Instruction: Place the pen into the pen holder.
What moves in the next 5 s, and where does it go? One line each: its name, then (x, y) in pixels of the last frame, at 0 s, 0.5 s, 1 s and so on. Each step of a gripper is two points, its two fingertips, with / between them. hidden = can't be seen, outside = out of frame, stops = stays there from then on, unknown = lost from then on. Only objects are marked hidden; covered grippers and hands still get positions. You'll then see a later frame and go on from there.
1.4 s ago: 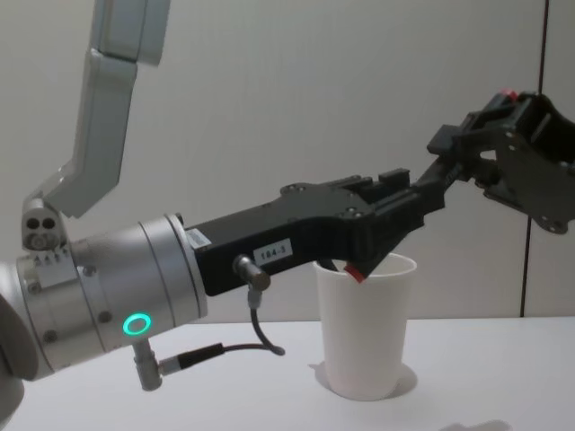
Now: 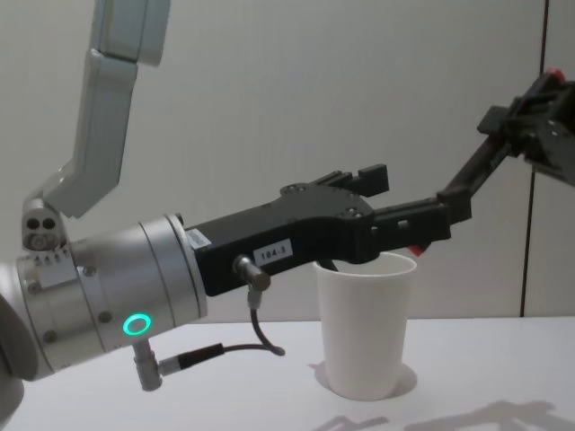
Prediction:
black marker with red ends: (485, 162) (466, 158) (447, 154) (408, 170) (385, 219) (382, 285) (385, 304) stops
left gripper: (381, 178)/(462, 203) (381, 178)/(462, 203) (381, 178)/(462, 203) (381, 178)/(462, 203) (381, 178)/(462, 203) (381, 178)/(462, 203) (381, 178)/(462, 203) (381, 178)/(462, 203) (375, 181)/(456, 205) (340, 190)/(420, 215) (296, 197)/(376, 222)
right gripper: (487, 120)/(507, 137) (463, 122)/(482, 133) (439, 123)/(456, 128) (397, 142)/(414, 146) (374, 174)/(392, 173) (370, 205)/(390, 198) (360, 193)/(399, 189) (359, 155)/(424, 158) (385, 140)/(452, 144) (421, 175)/(493, 173) (468, 216)/(548, 207)

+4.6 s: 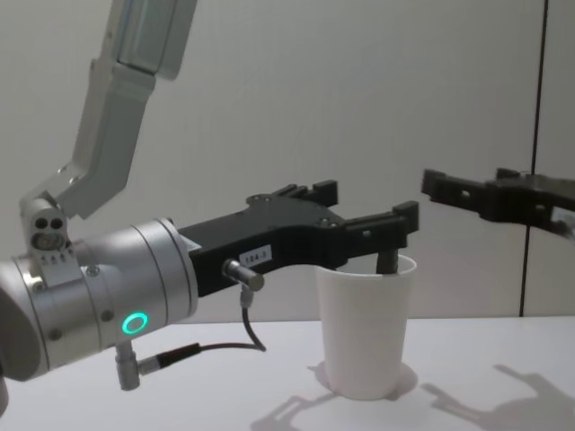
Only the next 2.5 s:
left gripper: (332, 192)/(411, 217) (287, 198)/(367, 223) (242, 195)/(325, 221) (206, 192)/(289, 220) stops
right gripper: (429, 183)/(502, 181) (478, 224)/(559, 214) (488, 231)/(568, 220) (497, 236)/(573, 224) stops

